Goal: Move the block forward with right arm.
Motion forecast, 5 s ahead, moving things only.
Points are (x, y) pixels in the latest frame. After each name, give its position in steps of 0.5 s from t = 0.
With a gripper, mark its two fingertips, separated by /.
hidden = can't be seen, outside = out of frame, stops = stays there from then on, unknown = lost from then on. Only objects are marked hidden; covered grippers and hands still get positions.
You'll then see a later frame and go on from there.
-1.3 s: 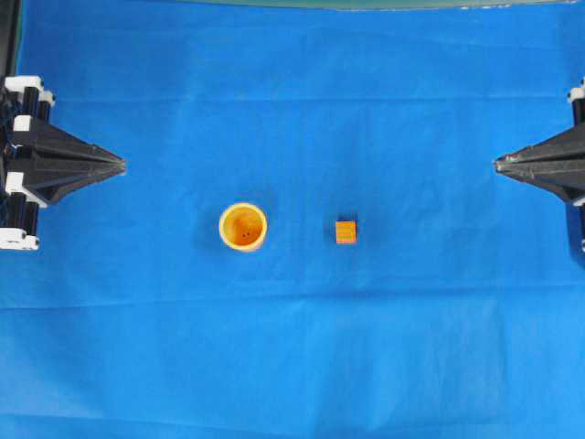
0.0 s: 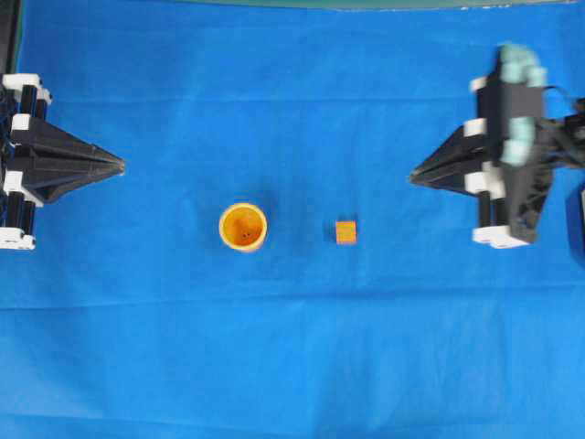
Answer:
small orange block: (346, 231) (346, 231) (346, 231) (346, 231) (346, 231) (346, 231) (346, 231) (346, 232) (353, 235) (361, 238) hidden
robot's right gripper: (393, 191)/(393, 170) (357, 199)/(356, 179) (348, 216)/(346, 191) (337, 241)/(334, 187) (326, 256)/(321, 199) (325, 260)/(320, 206) (332, 262)/(328, 209) (329, 258)/(326, 216) (330, 264)/(326, 222) (342, 256)/(337, 209) (350, 278)/(342, 227)

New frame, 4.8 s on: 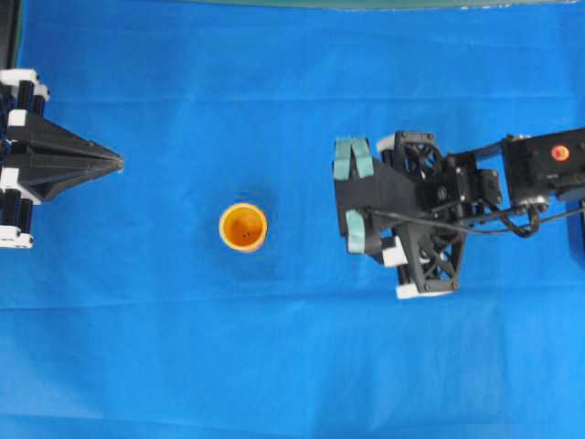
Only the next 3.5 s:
small orange block: hidden hidden hidden (388, 397) (387, 434) hidden hidden hidden
robot's right gripper: (348, 264)/(340, 214) (348, 310)/(339, 256) (363, 373)/(350, 316) (377, 425)/(361, 364) outside/(359, 421) outside outside outside

